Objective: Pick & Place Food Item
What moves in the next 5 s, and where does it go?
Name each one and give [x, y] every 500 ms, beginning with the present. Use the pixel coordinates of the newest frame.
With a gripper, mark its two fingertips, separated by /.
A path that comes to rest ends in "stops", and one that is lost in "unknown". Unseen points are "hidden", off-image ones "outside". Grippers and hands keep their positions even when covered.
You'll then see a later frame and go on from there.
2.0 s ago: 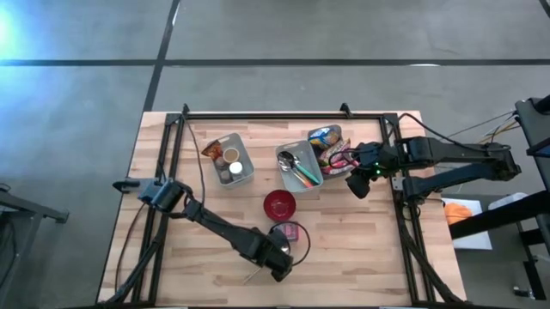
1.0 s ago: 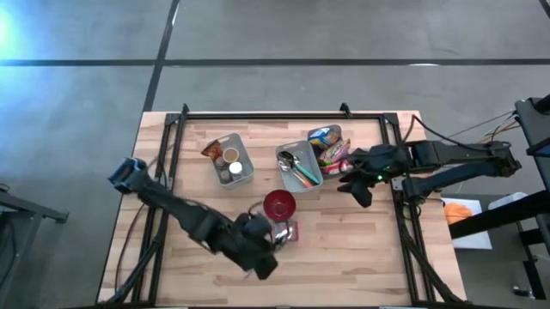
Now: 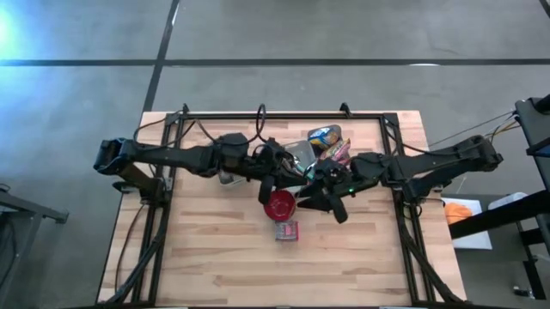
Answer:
metal spoon: [301, 190] [297, 194] [295, 193] [295, 183] [296, 176] [296, 169] [297, 168] [294, 168] [291, 168] stops
robot's left gripper: [307, 181]/[307, 181] [302, 183]/[302, 183] [299, 181]/[297, 183] [291, 179]/[287, 184] [250, 178]/[249, 185] [234, 182]/[232, 190] stops
robot's right gripper: [298, 205]/[295, 197] [289, 202]/[288, 197] [288, 197]/[288, 196] [290, 187]/[290, 187] [290, 158]/[290, 158] [291, 158]/[291, 158] [305, 161]/[305, 161] [303, 169]/[303, 169] [300, 172]/[300, 172] [299, 170]/[299, 170] [296, 170]/[301, 165]

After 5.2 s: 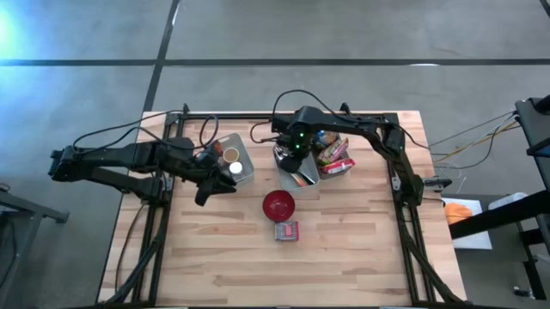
robot's left gripper: [236, 185]/[236, 191] [234, 187]/[234, 193] [230, 191]/[230, 197] [230, 199]/[230, 206] [231, 203]/[232, 211] stops
robot's right gripper: [293, 170]/[299, 163] [288, 177]/[291, 165] [295, 209]/[298, 196] [300, 223]/[305, 210] [297, 231]/[296, 217] [295, 233]/[294, 219] [294, 241]/[293, 227] [292, 242]/[291, 227] [289, 242]/[290, 227] stops

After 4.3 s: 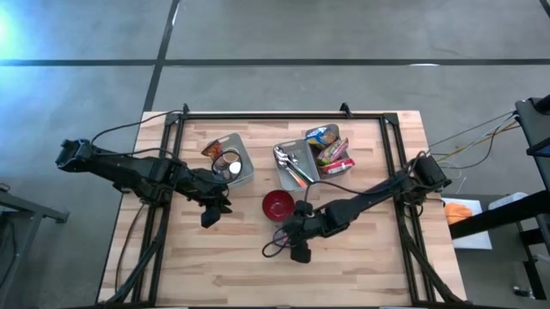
clear container with pink lid: [285, 237] [284, 235] [284, 236] [283, 239] [282, 241] [282, 243] [284, 242] [285, 241] [282, 234] [275, 223] [273, 216]
robot's left gripper: [231, 205]/[231, 212] [230, 206]/[231, 213] [230, 206]/[231, 213] [230, 206]/[231, 213] [230, 206]/[231, 213] [230, 206]/[231, 213] [230, 206]/[231, 213] [230, 206]/[231, 213] [232, 207]/[232, 214] [246, 206]/[245, 214] [251, 202]/[247, 220]
robot's right gripper: [286, 243]/[288, 228] [285, 244]/[287, 229] [287, 249]/[291, 228] [285, 244]/[291, 224] [287, 244]/[292, 223] [285, 247]/[289, 226] [284, 250]/[286, 228] [285, 247]/[285, 236] [282, 249]/[283, 238] [276, 229]/[277, 217] [274, 221]/[275, 209]

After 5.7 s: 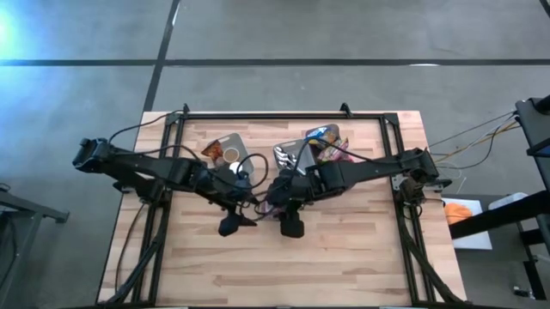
clear container with pink lid: [272, 208] [271, 213] [272, 223] [272, 221] [272, 222] [271, 222] [270, 220] [267, 215] [266, 214] [265, 214] [258, 187]
robot's left gripper: [261, 203]/[258, 223] [258, 203]/[257, 223] [256, 203]/[255, 222] [264, 208]/[260, 227] [262, 212]/[257, 231] [260, 216]/[256, 233] [259, 218]/[254, 235] [264, 208]/[261, 227] [266, 210]/[264, 222] [267, 211]/[263, 223] [256, 186]/[253, 198]
robot's right gripper: [274, 217]/[273, 205] [273, 225]/[273, 214] [275, 230]/[275, 218] [272, 225]/[273, 213] [271, 222]/[272, 211] [272, 224]/[273, 212] [276, 228]/[276, 217] [271, 227]/[272, 216] [269, 227]/[269, 215] [268, 229]/[268, 215] [269, 204]/[272, 187]

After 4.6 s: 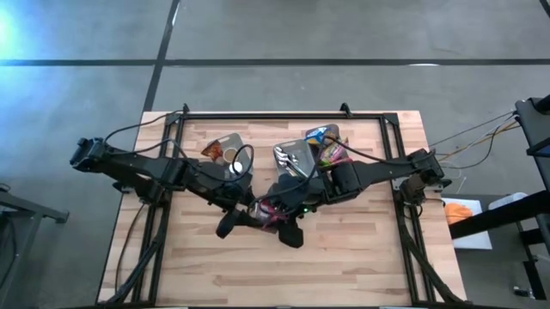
clear container with pink lid: [265, 215] [256, 177] [251, 137] [254, 119] [243, 116] [245, 117] [251, 120] [252, 121] [253, 122] [254, 124] [256, 127]
robot's left gripper: [266, 210]/[263, 222] [254, 175]/[250, 186] [239, 122]/[232, 136] [253, 116]/[245, 132] [235, 110]/[224, 128] [239, 108]/[230, 125] [254, 115]/[245, 132] [253, 116]/[243, 132] [253, 114]/[244, 131] [254, 112]/[245, 128] [254, 118]/[244, 135]
robot's right gripper: [268, 230]/[268, 214] [271, 190]/[275, 173] [276, 148]/[280, 129] [273, 135]/[277, 118] [268, 133]/[275, 116] [272, 129]/[277, 112] [269, 131]/[273, 115] [268, 135]/[271, 118] [267, 143]/[269, 125] [265, 151]/[269, 122] [265, 142]/[271, 114]

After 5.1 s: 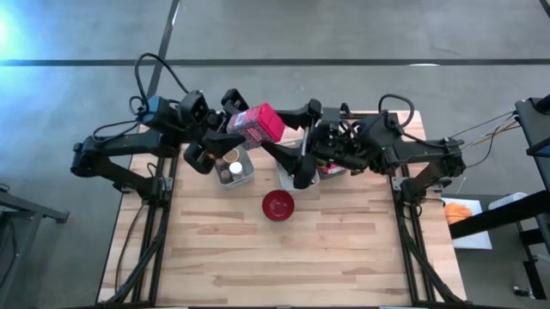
clear container with pink lid: [256, 127] [255, 127] [256, 126] [258, 123] [254, 140] [256, 159] [258, 178] [255, 181] [254, 187] stops
robot's left gripper: [255, 119]/[245, 136] [253, 119]/[242, 136] [256, 121]/[244, 137] [258, 120]/[247, 136] [265, 125]/[245, 149] [253, 151]/[240, 171] [257, 158]/[249, 179] [259, 178]/[250, 198] [258, 179]/[249, 198] [255, 183]/[250, 196] [255, 184]/[250, 196]
robot's right gripper: [265, 141]/[271, 113] [260, 139]/[267, 110] [261, 138]/[267, 109] [262, 131]/[265, 117] [260, 145]/[263, 131] [275, 168]/[276, 154] [265, 189]/[266, 177] [258, 188]/[259, 177] [258, 196]/[259, 185] stops

